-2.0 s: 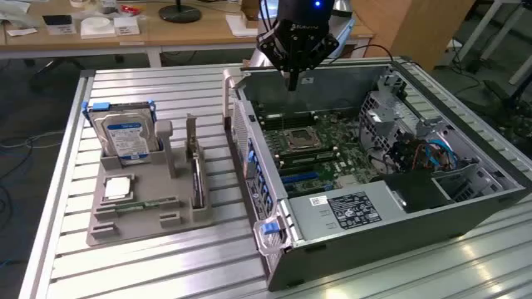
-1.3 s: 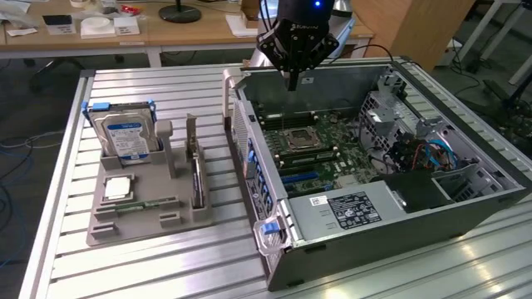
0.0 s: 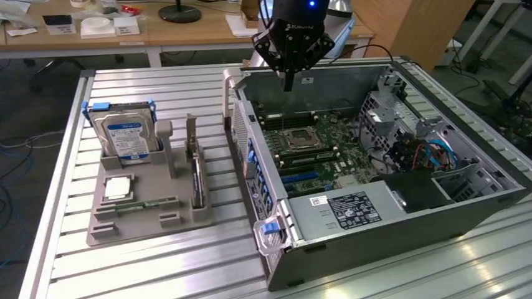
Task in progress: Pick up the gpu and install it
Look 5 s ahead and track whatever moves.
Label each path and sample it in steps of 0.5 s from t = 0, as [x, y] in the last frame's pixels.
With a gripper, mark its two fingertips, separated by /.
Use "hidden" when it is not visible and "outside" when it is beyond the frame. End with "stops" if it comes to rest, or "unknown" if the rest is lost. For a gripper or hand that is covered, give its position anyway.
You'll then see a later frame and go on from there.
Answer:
gripper: [237, 90]/[237, 90] [235, 90]/[235, 90] [234, 90]/[234, 90] [232, 91]/[232, 91] [228, 91]/[227, 91] [222, 92]/[221, 92] [215, 93]/[215, 93] [208, 95]/[207, 95] [201, 96]/[200, 96] [193, 97]/[193, 97] [185, 98]/[185, 98]

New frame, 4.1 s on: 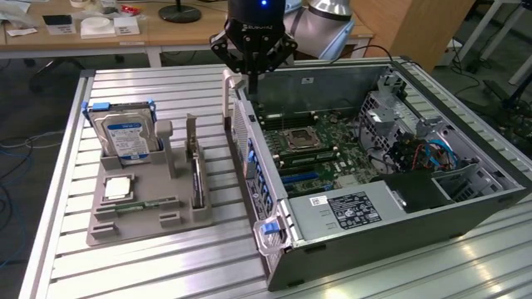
gripper: [199, 96]/[199, 96] [192, 97]/[192, 97] [183, 98]/[183, 98] [172, 100]/[171, 100] [161, 102]/[161, 102] [152, 104]/[151, 104] [145, 105]/[145, 105] [143, 105]/[143, 105] [141, 108]/[140, 108] [138, 114]/[138, 114] [137, 121]/[137, 121]

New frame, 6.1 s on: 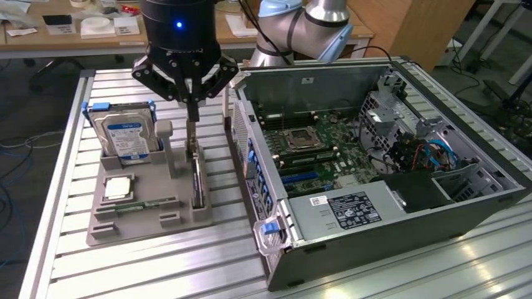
gripper: [137, 134]/[137, 134] [137, 138]/[136, 138] [137, 138]/[136, 138] [137, 138]/[136, 138] [137, 138]/[136, 138] [137, 138]/[136, 138] [141, 138]/[133, 139] [148, 136]/[125, 140] stops

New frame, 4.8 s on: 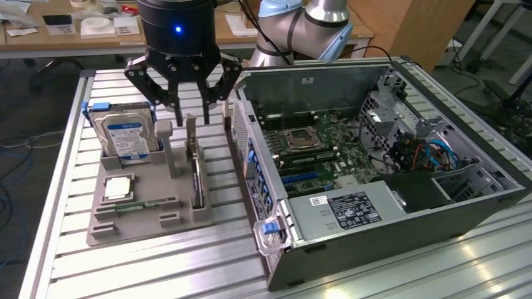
gripper: [150, 136]/[123, 140] [152, 135]/[120, 140] [153, 138]/[121, 143] [154, 141]/[122, 146] [154, 141]/[123, 147] [154, 142]/[123, 147] [154, 142]/[123, 148] stops

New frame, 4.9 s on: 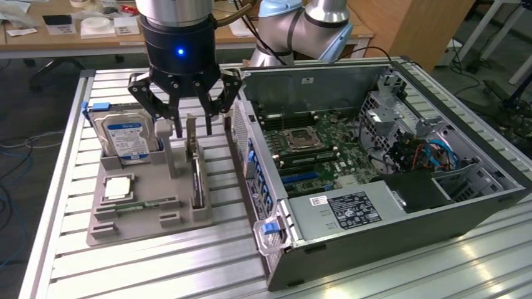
gripper: [155, 146]/[124, 151] [155, 147]/[125, 153] [156, 150]/[126, 155] [156, 150]/[126, 156] [156, 151]/[126, 157] [156, 153]/[127, 158] [157, 155]/[128, 160] stops

